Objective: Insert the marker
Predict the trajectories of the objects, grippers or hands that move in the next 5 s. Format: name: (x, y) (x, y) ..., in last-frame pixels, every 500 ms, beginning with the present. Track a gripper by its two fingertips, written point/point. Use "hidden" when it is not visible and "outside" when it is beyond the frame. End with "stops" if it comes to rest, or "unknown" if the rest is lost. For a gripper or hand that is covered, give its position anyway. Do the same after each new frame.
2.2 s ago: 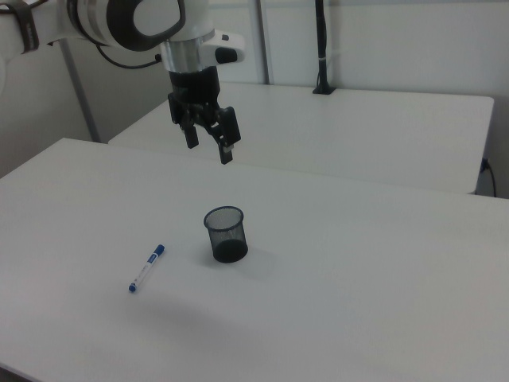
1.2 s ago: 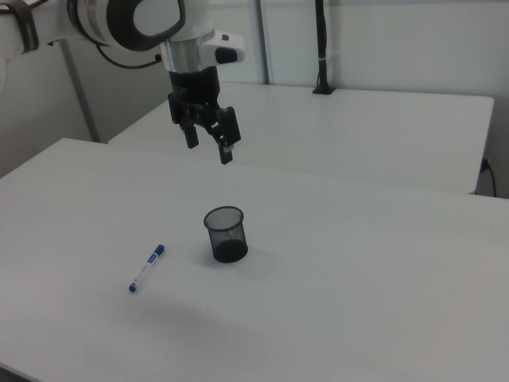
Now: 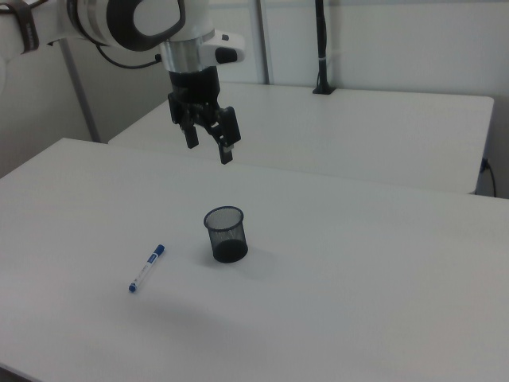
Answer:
gripper: (227, 161)/(196, 147) (222, 167)/(191, 152) (221, 167)/(190, 153) (219, 167)/(188, 153) (213, 169)/(181, 155) (202, 177)/(168, 162) (188, 189)/(154, 175) (177, 211)/(145, 199) (181, 229)/(151, 219) (174, 248)/(147, 239) (172, 260)/(149, 255)

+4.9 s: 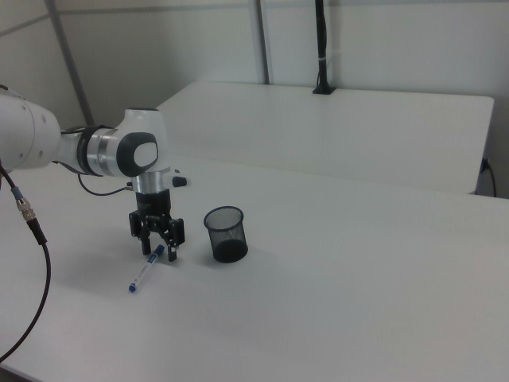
blue and white marker: (147, 268) (148, 269) (151, 262) (160, 242) (178, 206) (197, 188) (215, 188) (230, 186) (238, 181) (241, 184) (244, 186)
gripper: (173, 260)/(149, 254) (165, 259)/(156, 257) (164, 258)/(158, 257) (172, 234)/(166, 233) (193, 196)/(187, 194) (214, 169)/(209, 166) (238, 175)/(234, 172) (241, 175)/(237, 172) (251, 168)/(247, 165) (253, 166)/(249, 164) (256, 170)/(251, 168)

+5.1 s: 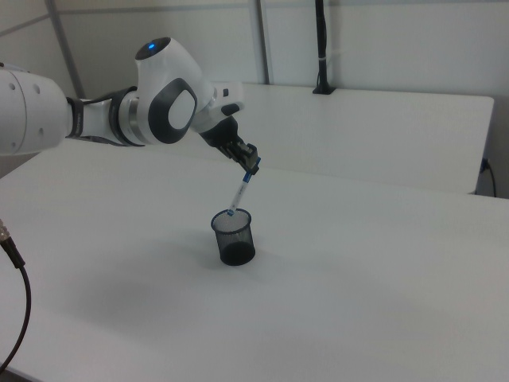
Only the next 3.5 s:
blue and white marker: (244, 187) (240, 195) (237, 204) (236, 219) (235, 229) stops
gripper: (256, 171)/(251, 169) (254, 180)/(249, 178) (248, 187)/(243, 185) (248, 190)/(240, 187) (244, 192)/(229, 188) (215, 189)/(183, 179) (211, 181)/(175, 170) (208, 184)/(173, 174)

